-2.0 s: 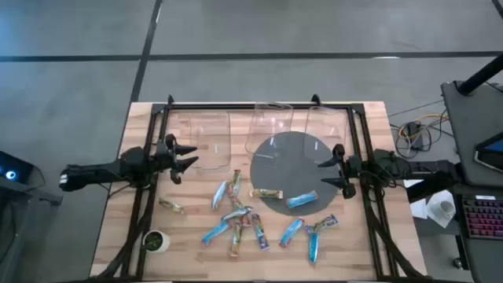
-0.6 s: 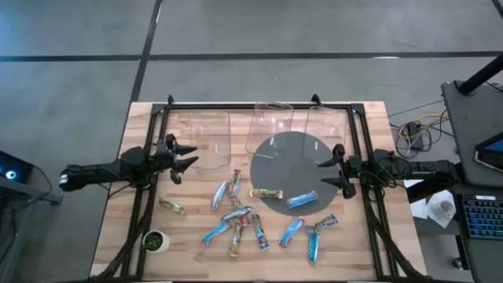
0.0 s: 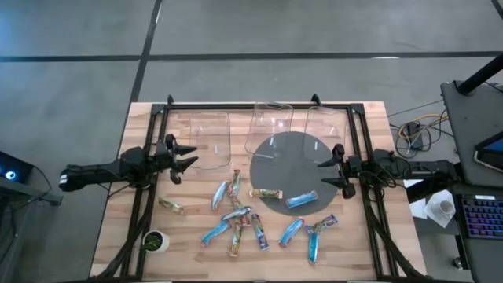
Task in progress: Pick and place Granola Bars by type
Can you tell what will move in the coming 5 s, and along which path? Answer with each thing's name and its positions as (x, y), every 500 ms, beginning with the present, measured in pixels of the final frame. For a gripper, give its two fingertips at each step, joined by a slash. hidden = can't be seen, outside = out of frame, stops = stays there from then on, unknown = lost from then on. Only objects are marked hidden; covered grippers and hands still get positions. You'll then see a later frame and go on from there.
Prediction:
blue granola bar: (302, 200) (302, 200) (302, 200) (302, 200) (302, 200) (302, 200) (302, 200) (302, 199) (301, 198) (313, 172) (330, 136)
robot's right gripper: (320, 179)/(318, 167) (319, 171)/(317, 160) (318, 164)/(315, 162) (322, 165)/(317, 163) (324, 200)/(330, 192) (329, 171)/(340, 168) (307, 204)/(308, 192) (302, 209)/(301, 193) (304, 204)/(304, 195) (298, 178)/(298, 177) (339, 132)/(341, 133)

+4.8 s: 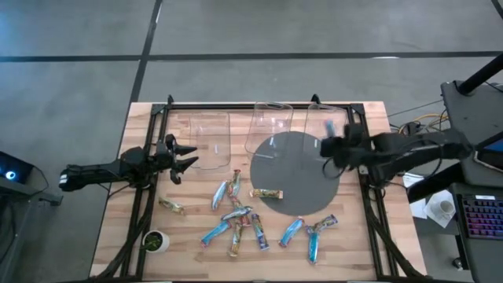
blue granola bar: (292, 232) (292, 232) (292, 232) (292, 232) (292, 232) (292, 232) (285, 226) (296, 194) (307, 161) (315, 137) (311, 145)
robot's left gripper: (198, 151)/(199, 158) (198, 151)/(199, 158) (198, 151)/(199, 158) (198, 151)/(199, 158) (198, 151)/(199, 158) (198, 151)/(199, 158) (198, 151)/(199, 159) (198, 151)/(199, 159) (198, 150)/(199, 158) (193, 143)/(191, 145) (194, 143)/(191, 142)
robot's right gripper: (332, 138)/(333, 138) (326, 128)/(331, 129) (313, 181)/(314, 171) (301, 223)/(301, 213) (295, 230)/(291, 218) (298, 235)/(292, 219) (293, 228)/(292, 222) (281, 179)/(284, 178) (325, 130)/(329, 130) (313, 135)/(319, 135) (308, 120)/(315, 117)

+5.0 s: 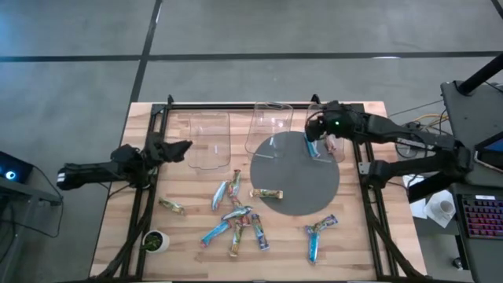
green and blue granola bar: (266, 193) (266, 193) (266, 193) (266, 193) (266, 193) (266, 193) (266, 193) (267, 191) (272, 168) (278, 136) (278, 134)
robot's left gripper: (194, 143)/(191, 142) (212, 145)/(214, 150) (237, 152)/(239, 160) (260, 167)/(261, 174) (270, 184)/(271, 192) (268, 185)/(270, 192) (262, 185)/(264, 195) (259, 186)/(260, 194) (266, 181)/(267, 183) (275, 115)/(276, 116) (270, 128)/(276, 129)
robot's right gripper: (308, 120)/(315, 117) (303, 119)/(309, 117) (299, 150)/(305, 148) (311, 147)/(317, 142) (320, 148)/(325, 141) (325, 152)/(330, 145) (324, 151)/(329, 145) (323, 150)/(328, 144) (322, 150)/(327, 143) stops

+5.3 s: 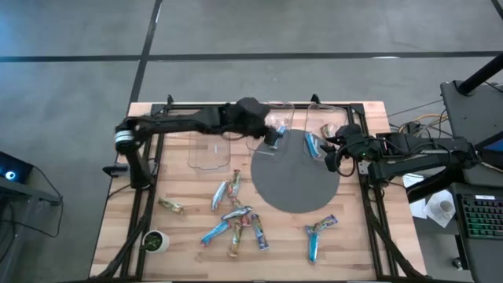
light blue granola bar: (219, 195) (219, 195) (219, 195) (221, 194) (238, 170) (261, 133) (268, 126) (273, 122) stops
robot's left gripper: (275, 133)/(281, 137) (230, 184)/(237, 190) (214, 197)/(222, 201) (212, 197)/(219, 201) (236, 190)/(236, 190) (263, 118)/(264, 118) (268, 125)/(274, 127) (246, 171)/(251, 179) (204, 204)/(208, 212) (182, 206)/(183, 215) (181, 206)/(181, 214)
robot's right gripper: (321, 146)/(326, 140) (317, 148)/(322, 141) (309, 153)/(314, 146) (309, 153)/(313, 147) (309, 153)/(313, 146) (313, 148)/(317, 141) (319, 147)/(323, 141) (312, 149)/(316, 143) (302, 158)/(305, 151) stops

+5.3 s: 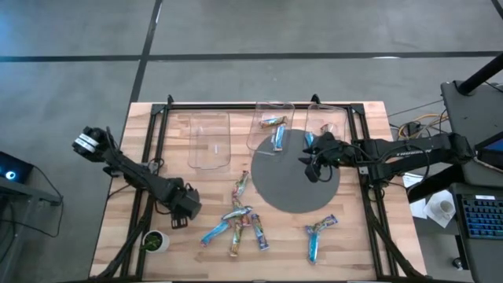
green granola bar: hidden hidden (244, 140) (270, 129) (271, 137) stops
robot's left gripper: (181, 207)/(182, 213) (206, 209)/(207, 210) (251, 131)/(252, 132) (276, 119)/(278, 119) (268, 121)/(273, 124) (249, 145)/(253, 152) (239, 162)/(245, 167) (228, 164)/(234, 169) (236, 185)/(241, 189) (236, 190)/(242, 193) (233, 191)/(239, 194)
robot's right gripper: (299, 158)/(302, 152) (296, 147)/(300, 140) (304, 139)/(307, 132) (308, 142)/(312, 136) (307, 143)/(311, 137) (300, 150)/(304, 144) (295, 158)/(298, 151) (301, 164)/(305, 158) stops

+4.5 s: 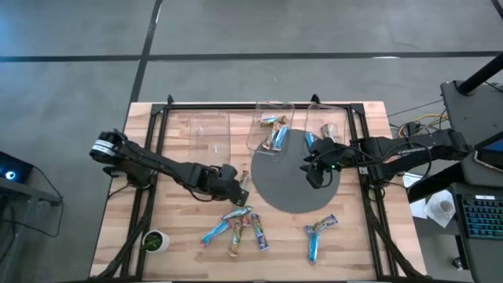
green granola bar: (241, 184) (241, 184) (241, 184) (244, 180) (257, 183) (272, 188) (281, 189) (282, 183) (286, 180) stops
robot's left gripper: (236, 190)/(242, 193) (233, 191)/(239, 194) (234, 190)/(240, 193) (234, 184)/(239, 187) (251, 188)/(251, 189) (269, 193)/(269, 193) (274, 189)/(274, 190) (273, 183)/(273, 183) (278, 181)/(278, 181) stops
robot's right gripper: (300, 168)/(304, 161) (300, 168)/(304, 161) (300, 167)/(304, 160) (300, 166)/(304, 160) (298, 171)/(300, 163) (297, 180)/(295, 170) (297, 184)/(295, 168) (300, 179)/(300, 163) (295, 181)/(294, 165) (292, 182)/(291, 168) (291, 181)/(291, 171)

